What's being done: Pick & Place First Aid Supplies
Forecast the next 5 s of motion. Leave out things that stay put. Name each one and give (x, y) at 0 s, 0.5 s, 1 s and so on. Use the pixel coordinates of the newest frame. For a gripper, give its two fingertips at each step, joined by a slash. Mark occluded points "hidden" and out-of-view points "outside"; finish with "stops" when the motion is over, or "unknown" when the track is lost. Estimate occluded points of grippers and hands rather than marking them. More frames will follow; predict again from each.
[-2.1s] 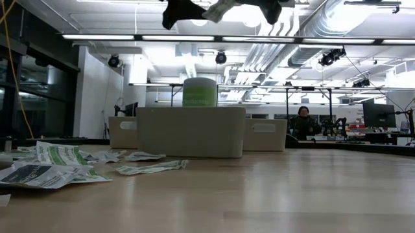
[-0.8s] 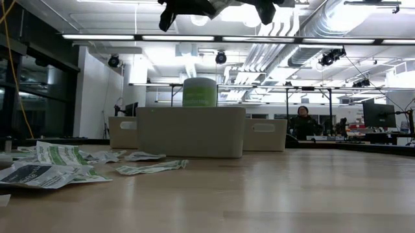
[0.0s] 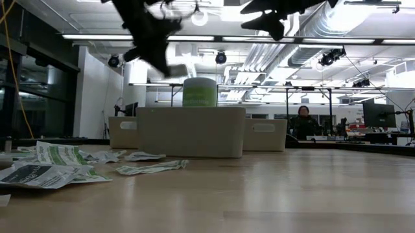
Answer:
small white gauze packet: (174, 71) (156, 90) hidden hidden hidden hidden hidden hidden hidden hidden hidden
robot's left gripper: (169, 76)/(169, 76) (141, 102)/(141, 102) (134, 120)/(134, 120) (132, 121)/(132, 120) (122, 109)/(124, 107) (83, 108)/(89, 105) (45, 123)/(54, 123) (32, 136)/(43, 137) (27, 147)/(38, 147) (22, 155)/(34, 155) (26, 155)/(29, 155)
robot's right gripper: (240, 13)/(241, 25) (246, 29)/(249, 39) (249, 37)/(254, 45) (251, 41)/(256, 49) (254, 46)/(259, 54) (271, 46)/(277, 55) (293, 36)/(298, 45) (295, 34)/(299, 44) stops

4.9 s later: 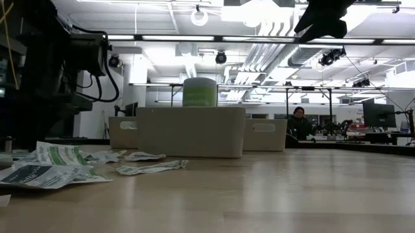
thin wrapped bandage: hidden hidden (79, 125) (111, 98) (132, 106) hidden hidden hidden hidden hidden hidden
robot's left gripper: (25, 155)/(30, 155) (31, 153)/(31, 153) (76, 122)/(76, 122) (105, 99)/(105, 99) (123, 106)/(123, 106) (127, 117)/(127, 117) (125, 119)/(130, 118) (100, 104)/(103, 103) (70, 88)/(72, 86) outside outside

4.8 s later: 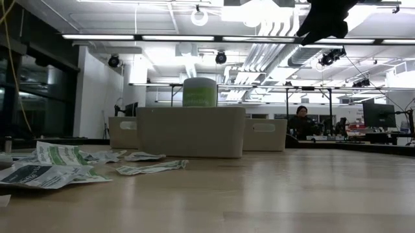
robot's left gripper: outside outside outside outside outside outside outside outside outside (12, 123)/(12, 123) (109, 112)/(109, 112)

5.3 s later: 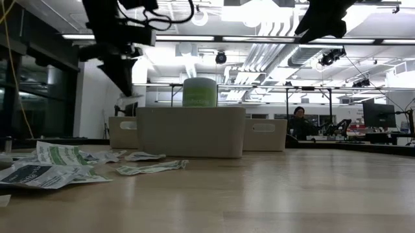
thin wrapped bandage: (131, 96) (143, 101) (147, 107) hidden hidden hidden hidden hidden hidden hidden hidden
robot's left gripper: (130, 96)/(130, 96) (144, 101)/(144, 101) (149, 113)/(149, 113) (144, 115)/(152, 113) (132, 87)/(139, 85) (88, 92)/(93, 89) (65, 131)/(75, 125) (67, 151)/(80, 141) (61, 158)/(77, 144) (59, 162)/(76, 148) (66, 165)/(83, 151)
robot's right gripper: (296, 34)/(299, 43) (296, 36)/(300, 44) (295, 38)/(301, 45) (296, 38)/(301, 45) (299, 39)/(303, 47) (300, 36)/(304, 46) (299, 36)/(304, 46) stops

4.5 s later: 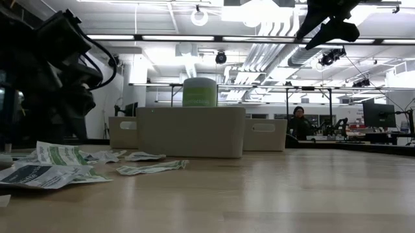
crinkled white packet: (105, 155) (105, 154) (106, 154) (101, 150) (97, 119) (108, 79) (122, 87) (134, 105) hidden hidden hidden
robot's left gripper: (59, 162)/(76, 148) (66, 165)/(83, 151) (74, 162)/(80, 157) (83, 153)/(83, 153) (90, 117)/(90, 117) (101, 72)/(101, 72) (120, 87)/(120, 87) (132, 107)/(132, 107) (135, 113)/(137, 112) (122, 111)/(130, 106) (112, 95)/(119, 88)
robot's right gripper: (297, 40)/(305, 49) (297, 40)/(305, 49) (297, 40)/(305, 49) (298, 40)/(306, 50) (300, 38)/(308, 48) (302, 41)/(309, 49) (302, 45)/(309, 51) (303, 46)/(309, 52) (304, 45)/(308, 52) (304, 44)/(308, 51) (302, 41)/(308, 50)

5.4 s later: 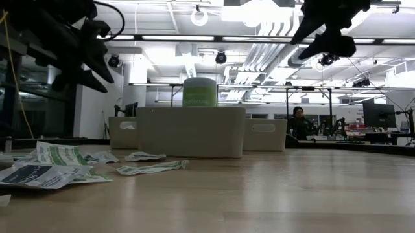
long green and white packet: (152, 168) (152, 168) (152, 168) (152, 168) (152, 168) (152, 168) (152, 168) (154, 156) (160, 157) (167, 160) (167, 160)
robot's left gripper: (107, 92)/(113, 83) (107, 87)/(112, 79) (106, 96)/(111, 88) (105, 100)/(111, 93) (105, 100)/(111, 93) (105, 100)/(110, 94) (103, 101)/(108, 95) (102, 102)/(107, 96) stops
robot's right gripper: (293, 44)/(300, 57) (268, 52)/(272, 73) (215, 81)/(225, 100) (190, 123)/(205, 133) (178, 133)/(194, 140) (183, 127)/(198, 129) (170, 134)/(184, 135) (177, 157)/(189, 155) (177, 150)/(189, 150) (197, 137)/(202, 134) (214, 155)/(201, 146)

